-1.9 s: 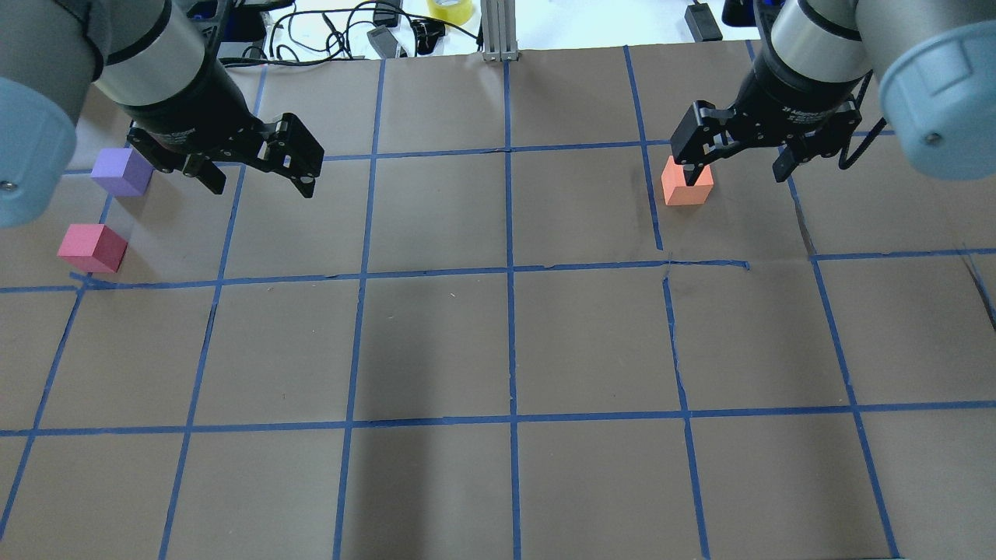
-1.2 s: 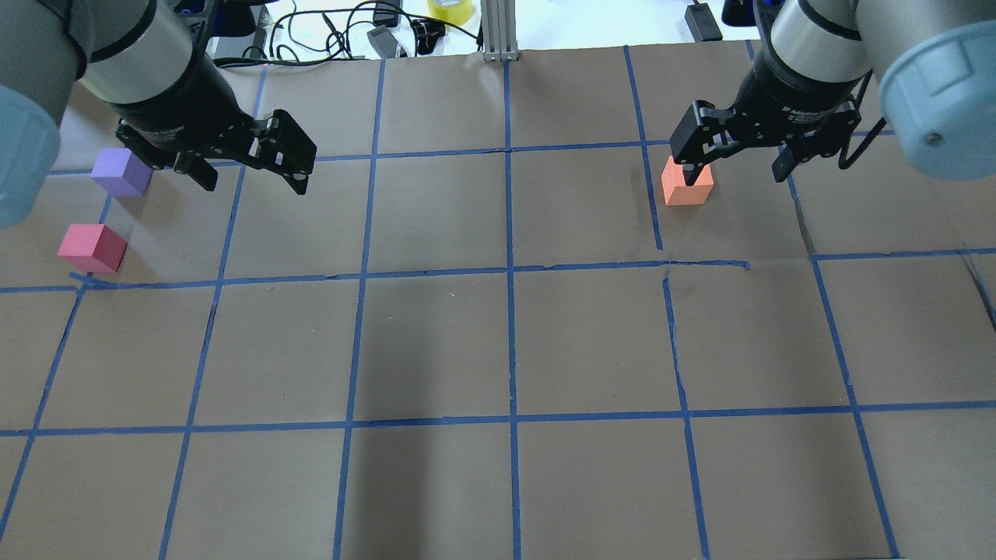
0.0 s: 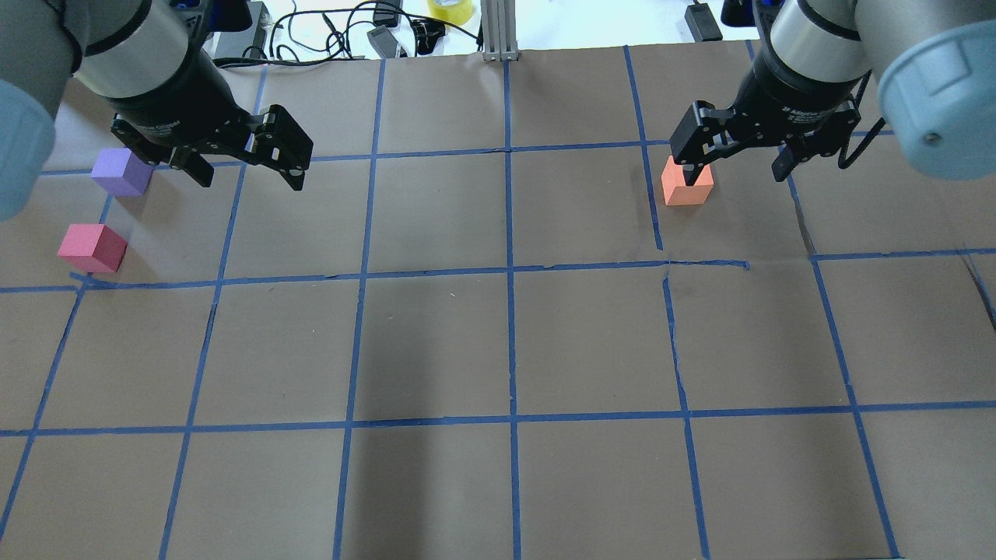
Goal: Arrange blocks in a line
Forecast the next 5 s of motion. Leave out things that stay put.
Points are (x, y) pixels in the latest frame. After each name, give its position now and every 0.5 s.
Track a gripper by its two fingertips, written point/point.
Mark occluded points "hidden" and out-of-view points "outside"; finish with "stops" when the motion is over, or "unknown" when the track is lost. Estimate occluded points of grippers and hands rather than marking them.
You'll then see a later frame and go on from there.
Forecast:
orange block: (686, 180) (686, 180) (686, 180) (686, 180) (686, 180) (686, 180) (686, 180) (654, 173) (576, 163) (500, 181) (474, 196)
robot's left gripper: (208, 180)/(292, 183) (195, 190)/(281, 184) (198, 190)/(283, 182) (192, 167)/(278, 160) (205, 160)/(290, 151) (214, 172)/(299, 166) stops
robot's right gripper: (691, 177)/(773, 174) (695, 182)/(776, 178) (695, 176)/(772, 170) (678, 142)/(744, 135) (672, 147)/(728, 138) (665, 158)/(716, 150) (666, 166)/(708, 161) (658, 153)/(691, 150) (568, 137)/(601, 137) (485, 165)/(514, 165) (455, 180)/(494, 181)

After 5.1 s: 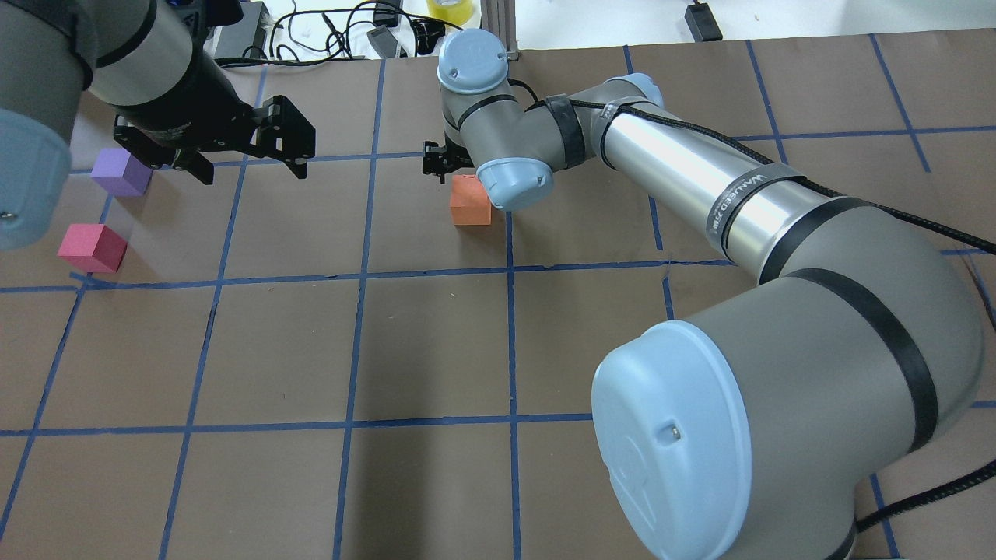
orange block: (470, 199) (470, 199) (470, 199) (470, 199) (470, 199) (470, 199) (469, 198) (469, 198) (417, 184) (322, 159) (203, 153)
robot's left gripper: (216, 177)/(301, 171) (242, 194)/(318, 189) (300, 182)/(364, 177) (391, 160)/(449, 153) (439, 164)/(492, 158) (440, 182)/(492, 177) (445, 197)/(495, 194) (450, 200)/(490, 197) (433, 182)/(464, 179) (325, 156)/(357, 149) (173, 148)/(208, 145)
robot's right gripper: (450, 176)/(498, 177) (476, 136)/(534, 138) (581, 104)/(652, 103) (654, 132)/(731, 125) (699, 150)/(782, 139) (697, 181)/(781, 172) (684, 186)/(767, 180) stops

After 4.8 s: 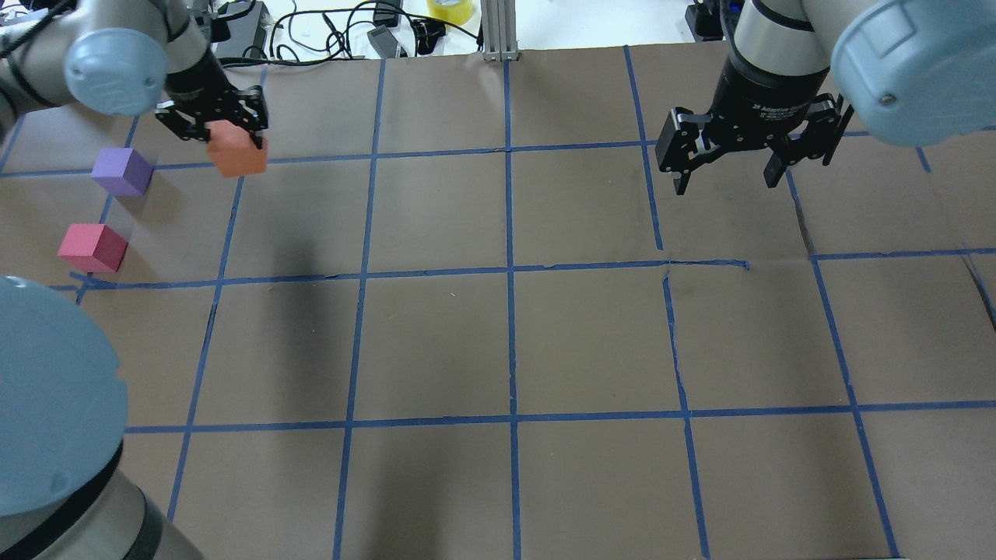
orange block: (237, 148) (140, 163) (77, 175) (79, 181) (86, 187) (93, 194) (103, 202) (112, 210) stops
robot's left gripper: (225, 150)/(259, 145) (91, 159)/(126, 157) (62, 176)/(95, 176) (66, 181)/(97, 181) (70, 187)/(101, 187) (80, 194)/(110, 194) (90, 202)/(119, 202) (101, 210)/(129, 210) stops

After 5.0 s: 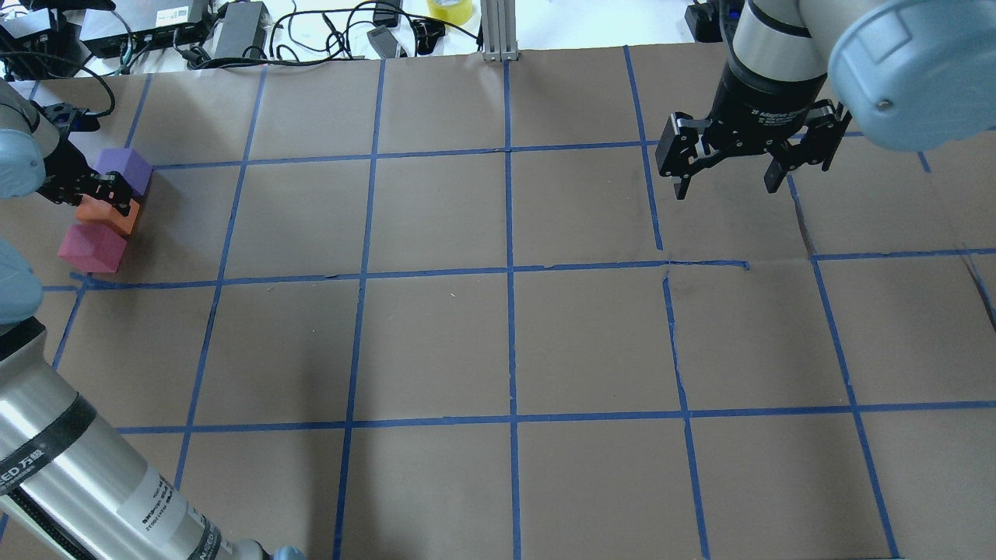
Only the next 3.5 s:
robot's left gripper: (98, 214)/(127, 214) (84, 211)/(132, 213) (50, 181)/(102, 183) outside/(20, 160) outside (26, 170)/(116, 155) (173, 173)/(260, 155) (229, 168)/(311, 155)
robot's right gripper: (683, 191)/(766, 186) (683, 191)/(766, 186) (683, 192)/(766, 186) (683, 192)/(766, 186) (683, 192)/(766, 187) (687, 181)/(770, 175) (699, 172)/(783, 168) (699, 174)/(783, 170)

